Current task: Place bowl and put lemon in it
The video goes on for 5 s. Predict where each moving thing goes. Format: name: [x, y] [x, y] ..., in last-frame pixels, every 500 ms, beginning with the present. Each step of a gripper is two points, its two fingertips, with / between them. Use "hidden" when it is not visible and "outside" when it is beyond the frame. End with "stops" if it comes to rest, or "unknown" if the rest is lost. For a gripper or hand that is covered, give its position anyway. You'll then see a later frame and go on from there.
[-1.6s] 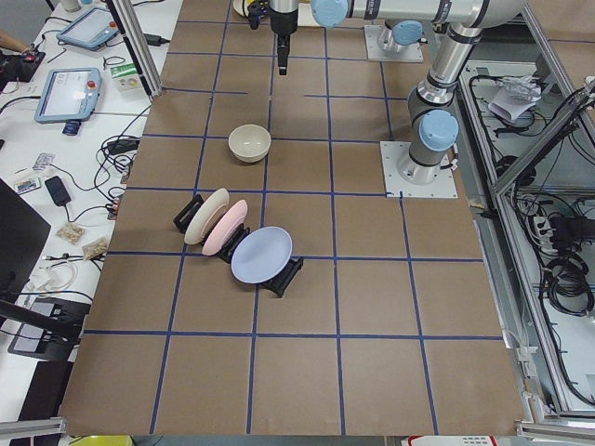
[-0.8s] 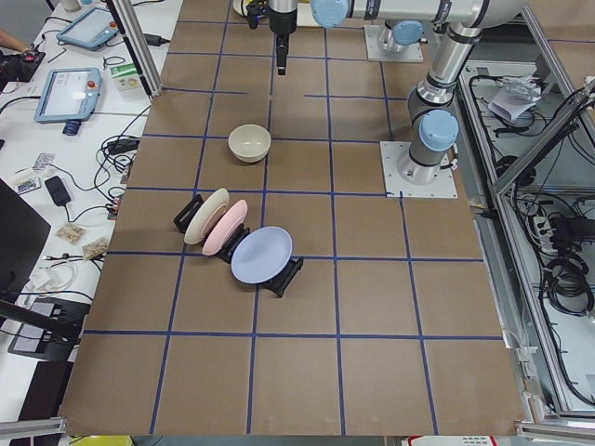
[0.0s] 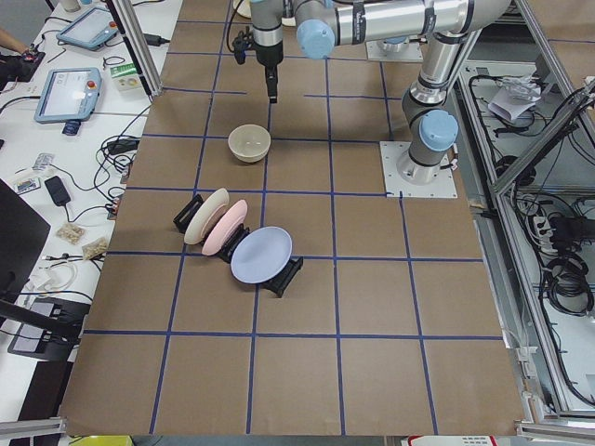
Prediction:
cream bowl: [249, 143] [249, 143] [249, 143] [249, 143] [249, 143] [249, 143] [250, 137] [251, 114] [252, 94] [257, 91] [261, 87]
right gripper: [273, 103]/[273, 95] [259, 143]/[259, 133] [249, 168]/[249, 157] [247, 168]/[247, 158] [247, 165]/[247, 158] [247, 161]/[247, 157] [247, 154]/[247, 151] [251, 131]/[251, 127] [255, 109]/[255, 106] [260, 107]/[260, 102] [265, 105]/[265, 98]

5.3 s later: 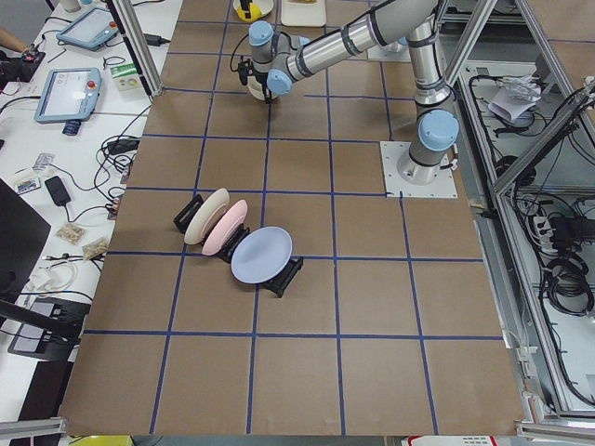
yellow lemon: [248, 11] [250, 24] [251, 37] [253, 51] [255, 65] [259, 72] [262, 80] [264, 82] stops
right gripper: [268, 103]/[268, 96] [273, 82]/[273, 74] [277, 63]/[277, 56] [275, 74]/[275, 67] [274, 83]/[274, 74] [275, 78]/[275, 70] [275, 72]/[275, 65] stops
left gripper: [247, 17]/[248, 8] [249, 30]/[250, 21] [250, 43]/[251, 34] [253, 58]/[253, 48] [255, 71]/[255, 62] [258, 79]/[259, 69] [261, 86]/[262, 77] [262, 88]/[263, 79] [263, 90]/[264, 81] [264, 92]/[265, 82] outside

